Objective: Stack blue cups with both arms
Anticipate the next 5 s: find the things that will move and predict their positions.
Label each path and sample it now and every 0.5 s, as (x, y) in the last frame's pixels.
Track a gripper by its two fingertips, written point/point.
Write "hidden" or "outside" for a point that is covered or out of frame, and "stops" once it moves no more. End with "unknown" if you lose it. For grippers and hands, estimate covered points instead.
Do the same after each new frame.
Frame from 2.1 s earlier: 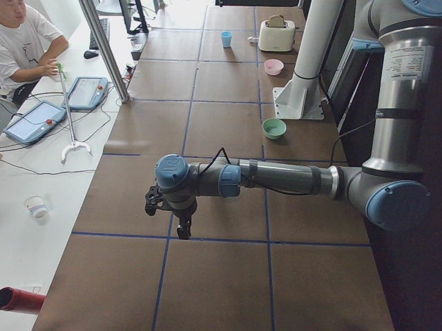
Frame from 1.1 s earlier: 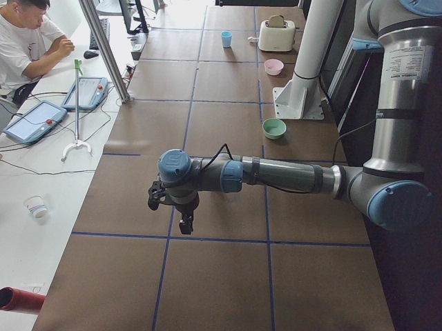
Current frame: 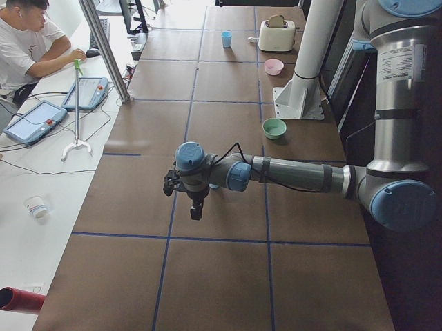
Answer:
blue cup: (215, 178) (215, 178) (215, 177) (215, 176) (215, 174) (211, 133) (211, 110) (213, 99) (214, 94) stops
robot's left gripper: (200, 218)/(204, 196) (209, 190)/(212, 171) (211, 189)/(213, 172) (213, 193)/(215, 177) (215, 187)/(216, 181) (207, 138)/(207, 137) (215, 103)/(215, 103) (215, 99)/(215, 99) (215, 100)/(215, 99) (216, 101)/(215, 95) (208, 101)/(207, 90)
robot's right gripper: (222, 8)/(221, 3) (221, 7)/(220, 3) (221, 8)/(220, 3) (221, 9)/(219, 4) (221, 10)/(219, 5) (220, 10)/(219, 6) (220, 11)/(218, 6) (220, 11)/(219, 7) (221, 13)/(219, 8) (221, 14)/(219, 10) (221, 20)/(220, 15)

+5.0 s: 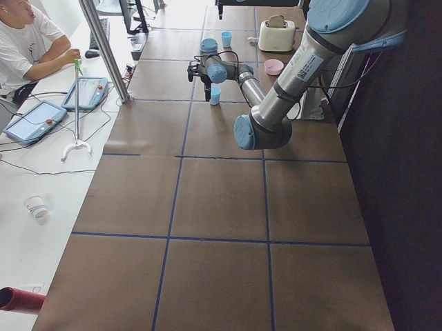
blue cup: (227, 39) (227, 39) (227, 39) (227, 39) (222, 40) (215, 41) (211, 42) hidden hidden hidden hidden
robot's left gripper: (208, 102)/(207, 90) (207, 102)/(206, 89) (207, 100)/(206, 88) (207, 100)/(207, 87) (208, 101)/(208, 88) (206, 104)/(205, 90) (204, 109)/(204, 95) stops
robot's right gripper: (221, 20)/(221, 16) (225, 28)/(225, 24) (227, 32)/(227, 27) (228, 37)/(228, 32) (227, 40)/(227, 36) (222, 39)/(222, 39) (208, 46)/(208, 46) (206, 66)/(206, 66) (209, 78)/(209, 77) (214, 81)/(214, 81) (212, 82)/(213, 81)

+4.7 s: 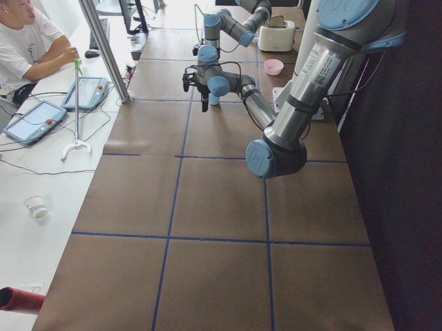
robot's left gripper: (204, 112)/(204, 98) (203, 115)/(203, 101) (191, 140)/(195, 126) (168, 177)/(178, 161) (162, 205)/(173, 184) (179, 216)/(185, 193) (185, 220)/(190, 197) (187, 225)/(191, 201) (186, 225)/(191, 201) (189, 230)/(192, 207) (188, 234)/(191, 210)
robot's right gripper: (214, 82)/(214, 81) (211, 80)/(213, 76) (207, 49)/(209, 42) (201, 23)/(200, 17) (205, 13)/(203, 7) (211, 14)/(209, 8) (213, 13)/(212, 7) (212, 12)/(211, 7) (212, 12)/(210, 6) stops

